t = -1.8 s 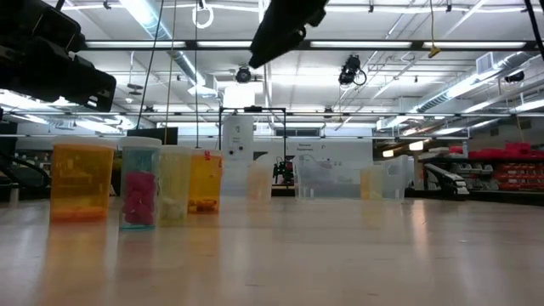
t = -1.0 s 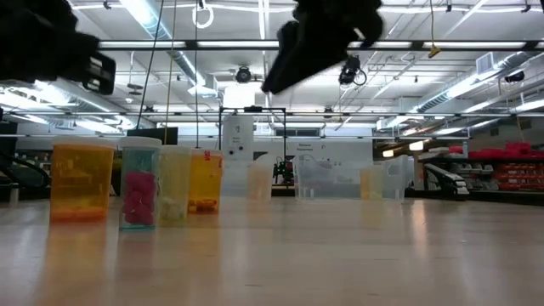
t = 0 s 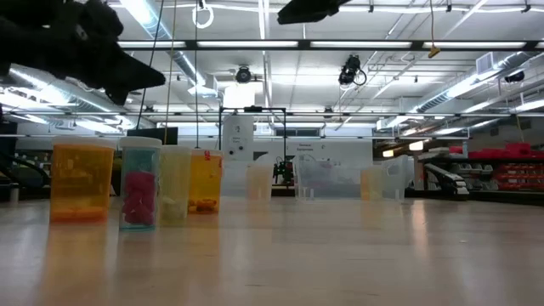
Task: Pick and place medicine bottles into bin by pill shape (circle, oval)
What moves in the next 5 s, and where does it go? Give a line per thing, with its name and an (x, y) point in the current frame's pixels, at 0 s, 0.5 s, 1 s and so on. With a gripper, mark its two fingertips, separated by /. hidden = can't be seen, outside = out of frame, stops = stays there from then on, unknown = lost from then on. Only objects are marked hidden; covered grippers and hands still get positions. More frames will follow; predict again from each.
small amber pill bottle: hidden hidden hidden hidden hidden hidden hidden (198, 156) (210, 148) (216, 145) hidden
robot's left gripper: (165, 82)/(165, 79) (175, 119)/(175, 114) (182, 130)/(184, 123) (184, 136)/(188, 130) (179, 155)/(181, 152) (177, 168)/(178, 167) (177, 171)/(177, 172) (182, 170)/(182, 171) (219, 135)/(223, 134) (214, 140)/(220, 139) (205, 163)/(212, 165)
robot's right gripper: (280, 15)/(279, 21) (290, 28)/(290, 29) (300, 33)/(296, 37) (302, 29)/(296, 33) stops

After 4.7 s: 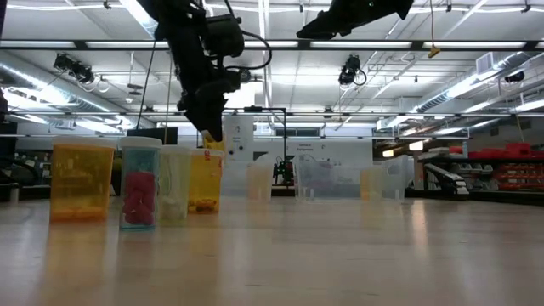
robot's left gripper: (211, 142)/(218, 142) (201, 170)/(209, 173) (197, 170)/(205, 173) (195, 169)/(205, 172) (193, 165)/(204, 170) (207, 148)/(215, 148) (210, 141)/(215, 137) (218, 140)/(230, 131) (210, 137)/(229, 124) (206, 143)/(226, 129) (193, 183)/(208, 183)

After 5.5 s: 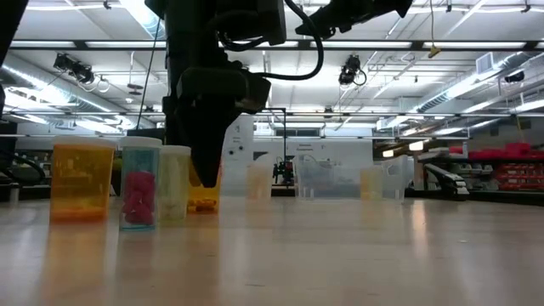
orange pill bottle with red mark: (204, 181) (204, 181) (208, 173) (219, 146) (209, 142) (204, 132) (205, 126) (206, 126) (199, 139) (195, 159) (196, 175)
robot's left gripper: (194, 185)/(206, 186) (195, 185)/(203, 186) (198, 183)/(205, 182) (217, 150)/(223, 150) (201, 146)/(205, 150) (200, 131)/(204, 135) (201, 127)/(206, 132) (202, 127)/(206, 132) (199, 136)/(203, 143) (198, 158)/(202, 165) (190, 175)/(196, 181)

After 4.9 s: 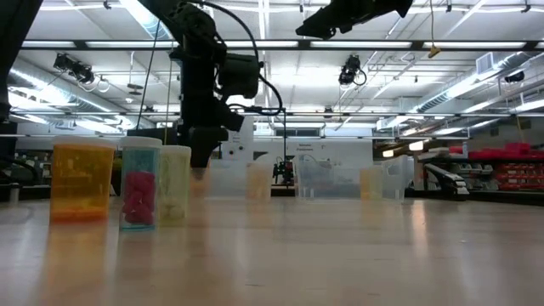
robot's left gripper: (192, 174)/(198, 180) (189, 177)/(195, 183) (188, 177)/(196, 184) (186, 168)/(194, 174) (192, 149)/(201, 154) (191, 143)/(198, 136) (138, 135)/(146, 121) (99, 128)/(107, 111) (13, 122)/(20, 105) (21, 170)/(20, 173) (62, 172)/(64, 178)

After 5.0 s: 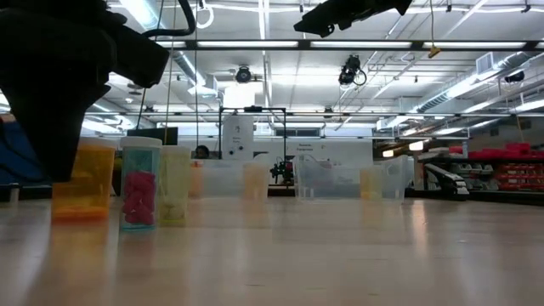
wide amber pill bottle: (82, 179) (97, 179) (103, 178) (117, 173) (164, 160) (255, 134) (295, 118) (270, 120) (234, 130) (224, 136) (227, 145)
robot's left gripper: (61, 172)/(63, 178) (81, 170)/(85, 176) (98, 168)/(98, 174) (110, 162)/(107, 167) (160, 156)/(160, 160) (248, 136)/(256, 134) (290, 121)/(301, 115) (258, 122)/(265, 117) (213, 130)/(216, 132) (218, 132)/(222, 135) (219, 150)/(224, 154)
robot's right gripper: (303, 18)/(294, 27) (303, 18)/(294, 27) (302, 22)/(295, 31) (319, 23)/(314, 31) (334, 41)/(327, 48) (353, 33)/(345, 40) (356, 28)/(348, 34) (356, 25)/(347, 32) (355, 23)/(346, 30) stops

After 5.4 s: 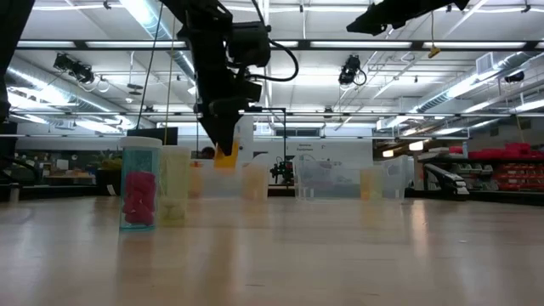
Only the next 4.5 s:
wide amber pill bottle: (227, 156) (229, 165) (229, 170) (227, 177) stops
robot's left gripper: (222, 152)/(228, 155) (225, 158)/(231, 162) (223, 168)/(228, 172) (218, 168)/(225, 173) (207, 149)/(215, 153) (212, 103)/(219, 99) (194, 131)/(193, 131) (187, 130)/(181, 131) (148, 167)/(134, 166) (163, 181)/(144, 177)
robot's right gripper: (356, 21)/(346, 29) (356, 21)/(346, 29) (356, 21)/(346, 29) (356, 21)/(346, 29) (355, 21)/(346, 29) (348, 28)/(339, 35) (340, 15)/(329, 25) outside outside outside

